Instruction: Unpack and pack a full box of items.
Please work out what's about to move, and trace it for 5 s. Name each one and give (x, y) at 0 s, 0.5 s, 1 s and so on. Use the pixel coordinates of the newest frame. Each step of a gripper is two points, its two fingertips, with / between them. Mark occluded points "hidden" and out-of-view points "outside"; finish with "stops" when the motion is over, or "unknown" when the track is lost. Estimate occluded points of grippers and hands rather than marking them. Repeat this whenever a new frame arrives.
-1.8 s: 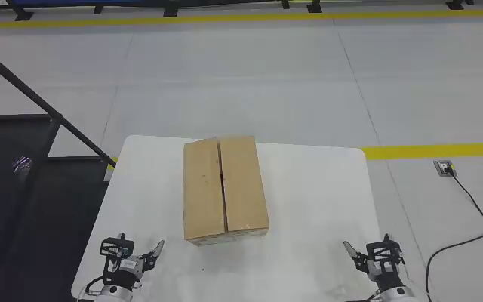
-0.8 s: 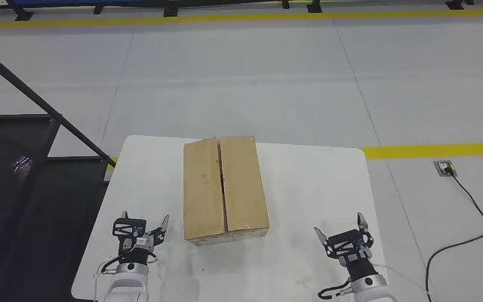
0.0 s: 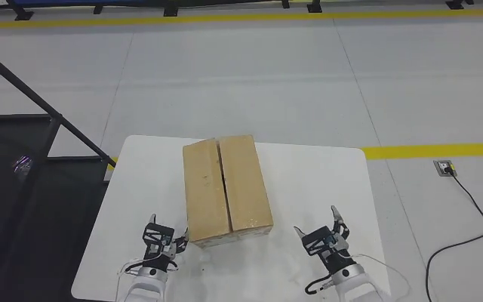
brown cardboard box: (226, 192) (229, 192) (230, 192) (231, 192) (233, 191) (236, 191) (241, 192) stops
robot's left gripper: (150, 215)/(195, 227) (160, 216)/(204, 231) (172, 220)/(215, 240) (175, 221)/(218, 241) (177, 221)/(220, 241) (183, 222)/(225, 244) (193, 223)/(234, 248) (200, 224)/(240, 252) (220, 226)/(257, 260) (174, 222)/(221, 247) (122, 219)/(174, 227)
robot's right gripper: (292, 230)/(336, 206) (285, 234)/(325, 205) (261, 237)/(284, 206) (255, 227)/(278, 200) (254, 214)/(259, 207) (261, 209)/(261, 209) (255, 225)/(279, 200) (264, 232)/(313, 198) (271, 234)/(322, 201) (280, 227)/(326, 201) (260, 251)/(283, 221)

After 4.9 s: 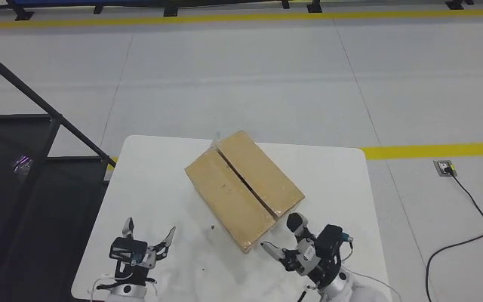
brown cardboard box: (244, 192) (244, 192) (244, 192) (244, 192) (243, 193) (245, 197) (247, 200) (248, 203) (248, 206) (250, 206) (251, 204)
robot's left gripper: (125, 219)/(177, 228) (122, 219)/(174, 226) (122, 219)/(174, 226) (122, 219)/(174, 226) (122, 219)/(174, 226) (113, 218)/(166, 222) (115, 217)/(168, 222) (120, 215)/(170, 220) (122, 214)/(172, 218) (125, 211)/(174, 216) (139, 192)/(184, 201)
robot's right gripper: (261, 247)/(293, 215) (263, 245)/(283, 220) (269, 227)/(280, 224) (257, 224)/(267, 220) (250, 221)/(250, 221) (251, 235)/(251, 235) (265, 235)/(265, 234) (271, 223)/(272, 223) (270, 238)/(270, 238) (279, 240)/(287, 223) (297, 251)/(320, 220)

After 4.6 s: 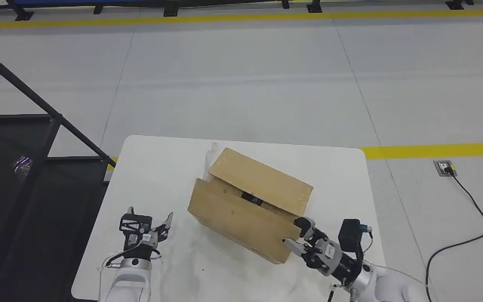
brown cardboard box: (251, 205) (252, 203) (253, 201) (254, 199) (256, 200) (261, 203) stops
robot's left gripper: (126, 208)/(175, 214) (142, 190)/(186, 200) (147, 189)/(189, 199) (154, 193)/(195, 207) (162, 196)/(202, 216) (165, 202)/(203, 226) (169, 180)/(208, 197) (180, 172)/(218, 189) (156, 174)/(201, 182) (139, 190)/(185, 194) (125, 200)/(172, 202)
robot's right gripper: (283, 243)/(297, 220) (292, 260)/(321, 228) (268, 268)/(310, 245) (282, 249)/(324, 234) (289, 260)/(323, 230) (292, 261)/(320, 225) (299, 265)/(327, 228) (308, 269)/(336, 234) (304, 264)/(332, 230) (300, 264)/(327, 229) (294, 262)/(321, 226)

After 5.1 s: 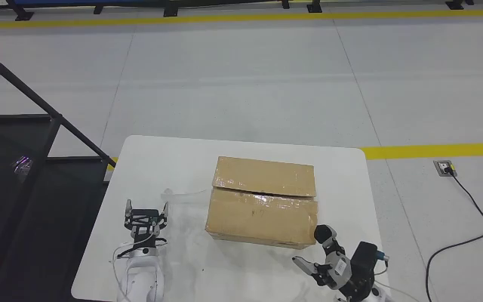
brown cardboard box: (262, 203) (262, 203) (262, 203) (262, 203) (261, 206) (260, 211) (260, 215) (260, 215) (260, 215) (261, 210) (261, 208)
robot's left gripper: (122, 202)/(169, 203) (114, 208)/(160, 206) (113, 205)/(163, 201) (108, 207)/(164, 209) (117, 205)/(172, 210) (137, 201)/(191, 217) (174, 222)/(209, 260) (174, 221)/(208, 258) (176, 221)/(211, 258) stops
robot's right gripper: (293, 262)/(320, 226) (290, 259)/(316, 223) (292, 258)/(317, 221) (321, 226)/(328, 203) (324, 221)/(316, 203) (308, 291)/(295, 244) outside/(291, 256) (310, 257)/(292, 231) (305, 196)/(294, 209) (312, 153)/(304, 167) (290, 136)/(303, 149)

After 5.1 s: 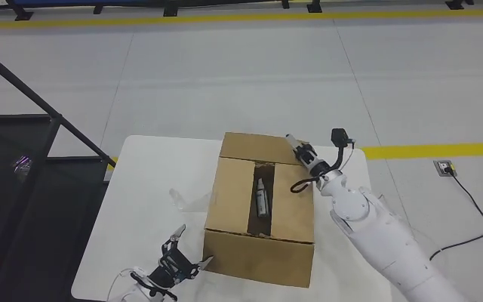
robot's left gripper: (180, 222)/(214, 258) (177, 221)/(212, 257) (138, 217)/(186, 241) (144, 221)/(190, 247) (166, 214)/(209, 244) (139, 200)/(192, 215) (126, 207)/(176, 218) (106, 197)/(167, 210) (184, 177)/(233, 216) (232, 181)/(267, 224) (246, 188)/(281, 213)
robot's right gripper: (287, 136)/(303, 150) (283, 135)/(295, 148) (237, 186)/(259, 191) (233, 173)/(245, 187) (214, 168)/(221, 176) (190, 183)/(198, 186) (214, 222)/(214, 196) (225, 234)/(220, 204) (311, 263)/(292, 203) (349, 267)/(329, 206) (366, 257)/(344, 199)

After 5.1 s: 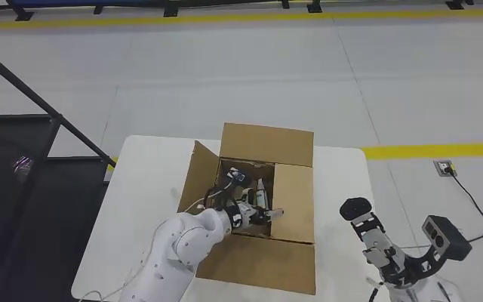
robot's left gripper: (251, 193)/(285, 213) (268, 204)/(295, 214) (281, 202)/(305, 215) (311, 192)/(343, 217) (325, 202)/(362, 222) (329, 200)/(366, 218) (276, 161)/(312, 186) (150, 185)/(174, 205) (153, 202)/(168, 227) (156, 202)/(165, 229) (145, 203)/(165, 216)
robot's right gripper: (371, 255)/(348, 199) (366, 249)/(345, 197) (362, 249)/(341, 196) (425, 251)/(396, 194) (455, 251)/(426, 201) (439, 243)/(427, 194) (354, 233)/(381, 171) (254, 222)/(286, 177) (256, 207)/(290, 181) (264, 203)/(294, 181) (266, 196)/(287, 182)

